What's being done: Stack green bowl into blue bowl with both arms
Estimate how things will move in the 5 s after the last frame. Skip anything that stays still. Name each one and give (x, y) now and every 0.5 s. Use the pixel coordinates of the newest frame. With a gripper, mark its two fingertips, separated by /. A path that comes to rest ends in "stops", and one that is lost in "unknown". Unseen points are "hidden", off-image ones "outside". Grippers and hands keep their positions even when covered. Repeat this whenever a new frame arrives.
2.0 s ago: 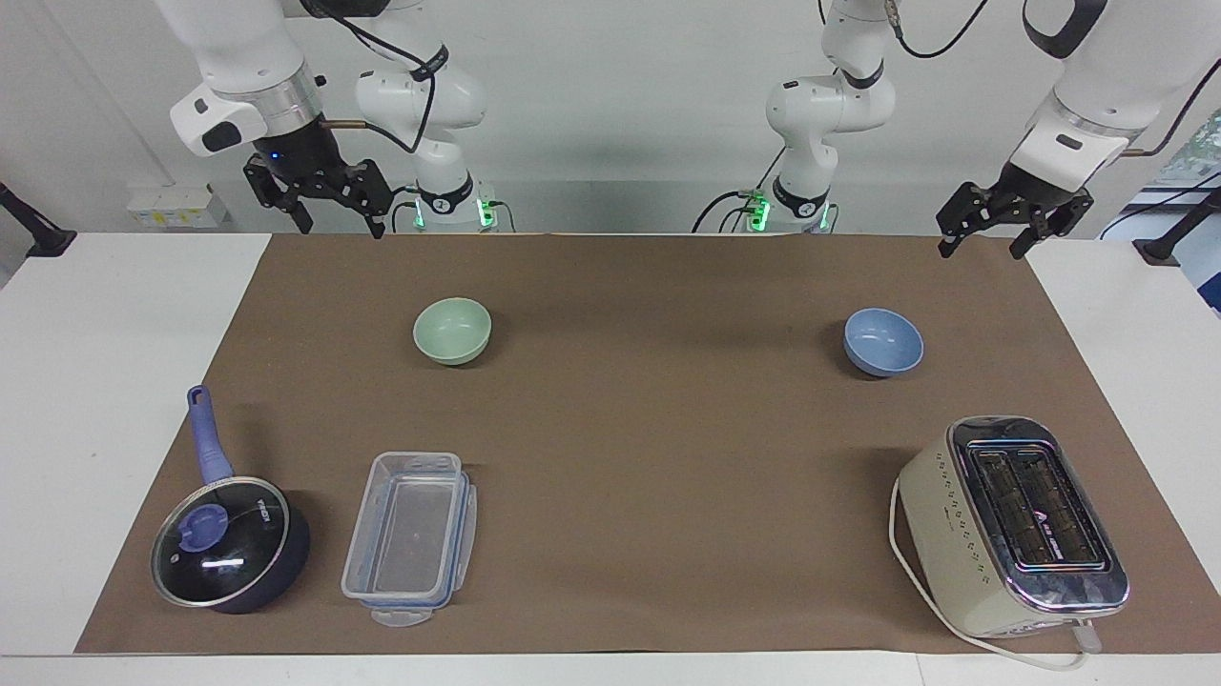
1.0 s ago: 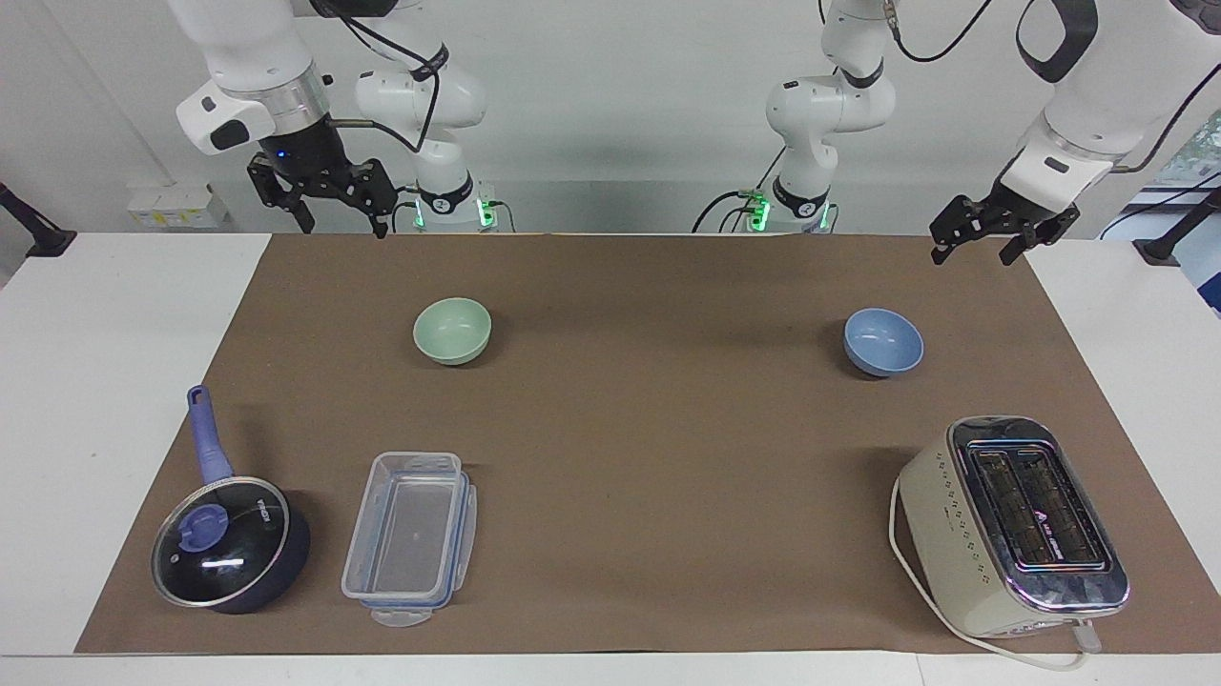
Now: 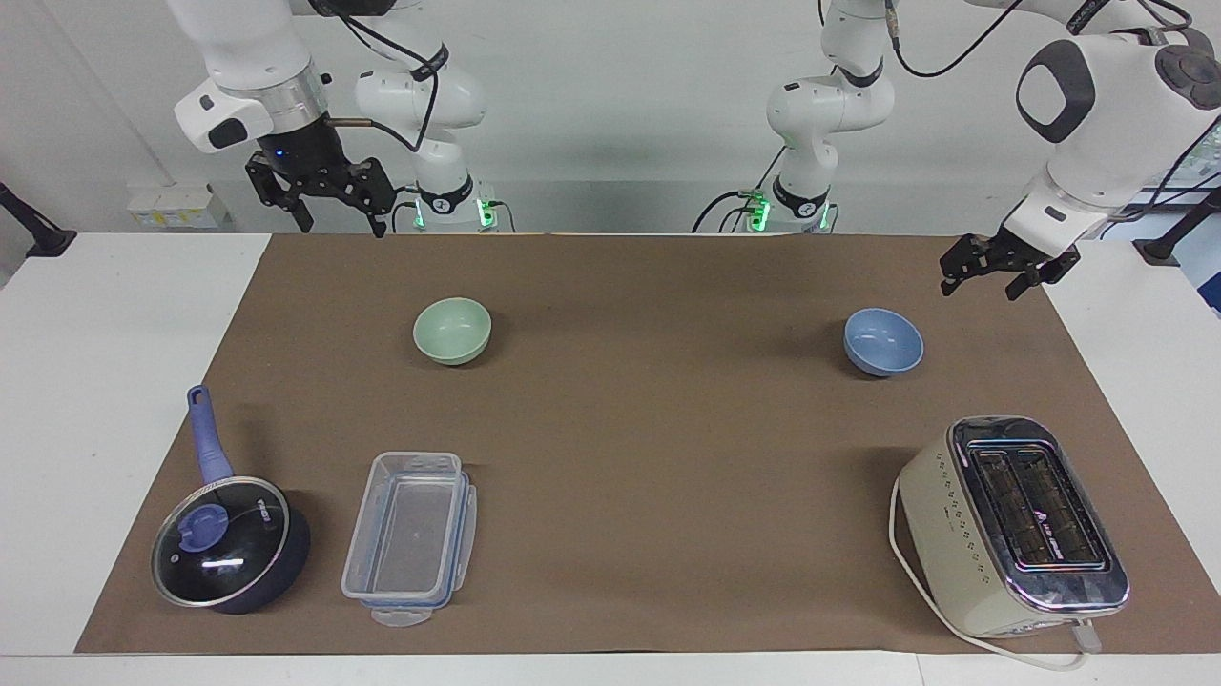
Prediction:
blue bowl: (883, 341) (883, 341) (883, 341) (883, 341) (883, 341) (883, 341) (882, 339) (880, 339) (899, 334) (894, 317) (830, 314)
robot's left gripper: (952, 290)/(1012, 292) (941, 302)/(1000, 306) (927, 321)/(982, 325) (914, 337)/(964, 339) (899, 342)/(946, 343) (900, 345)/(928, 348) (912, 347)/(916, 347) (913, 345)/(917, 346) (931, 341)/(935, 341) (934, 324)/(938, 325) (865, 326)/(868, 326)

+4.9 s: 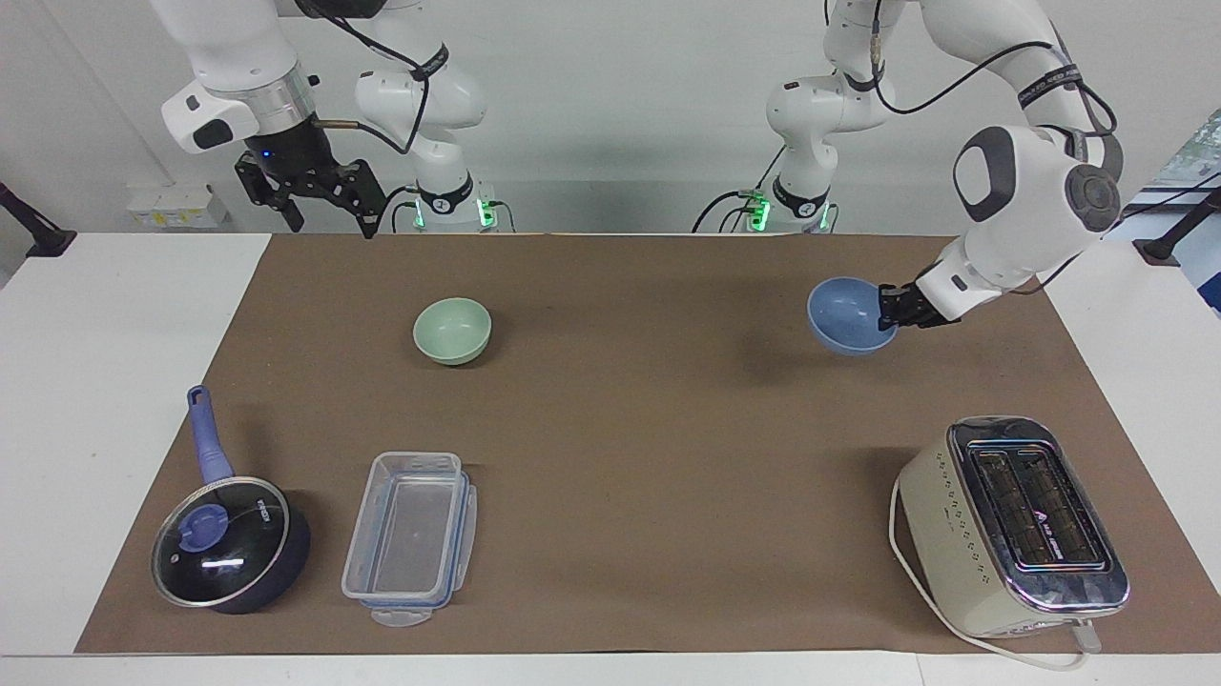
blue bowl: (851, 314) (762, 311) (691, 310) (656, 313) stops
robot's left gripper: (887, 326)/(891, 327) (796, 319)/(800, 320) (714, 320)/(718, 321) (684, 320)/(687, 321) (685, 319)/(721, 322) (765, 331)/(812, 329) (867, 332)/(921, 327) (912, 295)/(974, 291) (913, 270)/(976, 266) stops
robot's right gripper: (301, 225)/(368, 232) (301, 225)/(368, 232) (301, 225)/(368, 232) (301, 225)/(368, 232) (301, 225)/(368, 232) (301, 225)/(368, 232) (300, 225)/(368, 232) (300, 225)/(368, 232) (311, 251)/(376, 257) (341, 298)/(399, 304) (378, 333)/(431, 335)

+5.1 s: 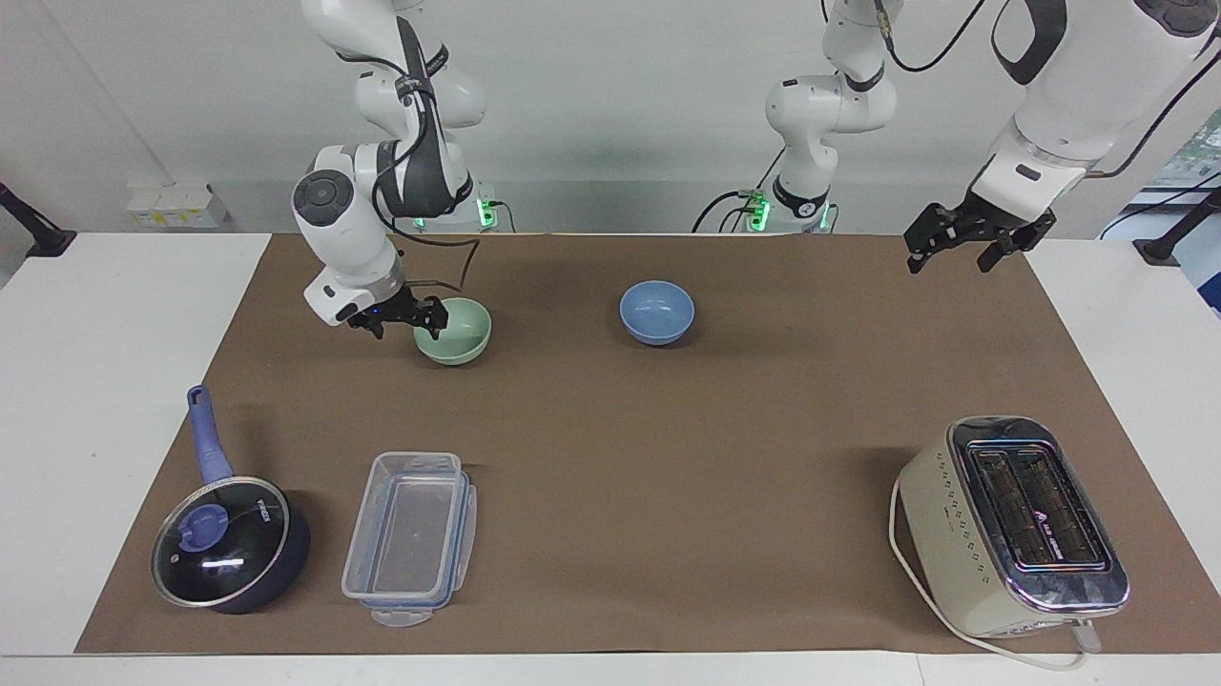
green bowl: (452, 330) (452, 330) (453, 330) (455, 331) (483, 325) (561, 304) (627, 301) (654, 294) (661, 300) stops
robot's right gripper: (382, 335)/(434, 336) (393, 341)/(441, 342) (403, 342)/(436, 342) (411, 342)/(433, 341) (430, 331)/(433, 330) (520, 309)/(522, 309) (589, 307)/(592, 307) (617, 296)/(620, 296) (625, 303)/(627, 303) stops

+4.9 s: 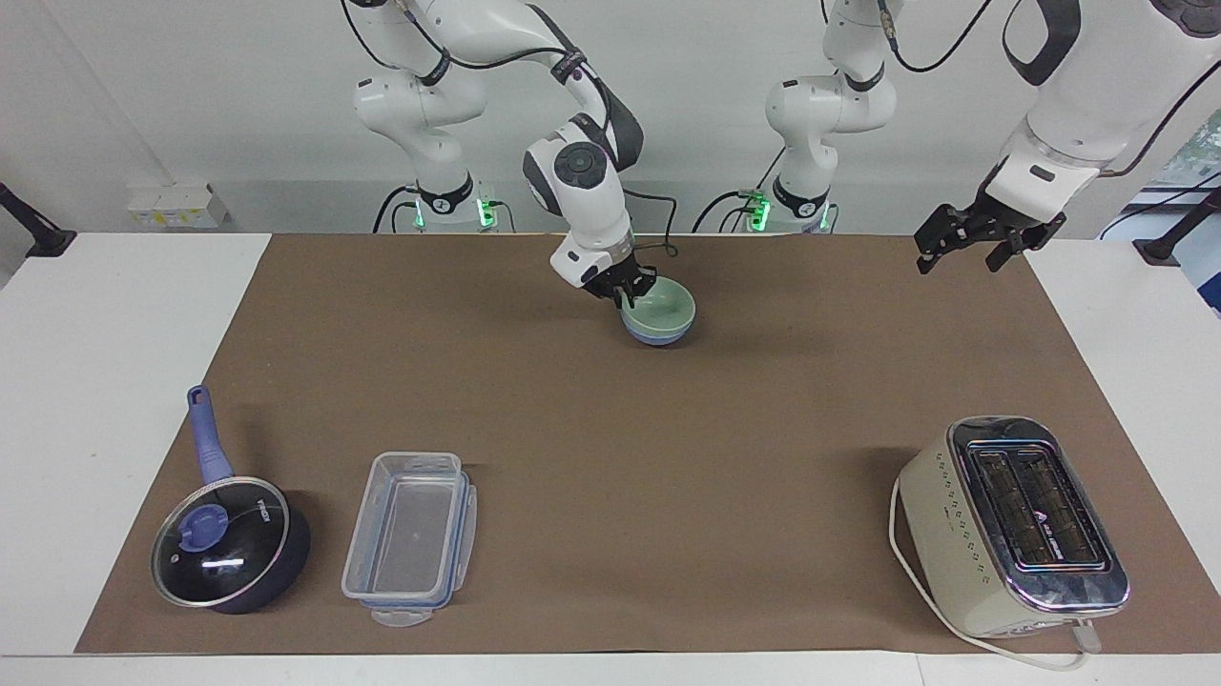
robot's right gripper: (620, 305)/(632, 305) (597, 305)/(635, 304) (489, 300)/(542, 304) (436, 288)/(492, 294) (409, 282)/(469, 289) (320, 241)/(386, 250) (281, 209)/(348, 222) (288, 209)/(356, 220) (292, 209)/(362, 217) (301, 230)/(369, 237) (303, 227)/(371, 234)

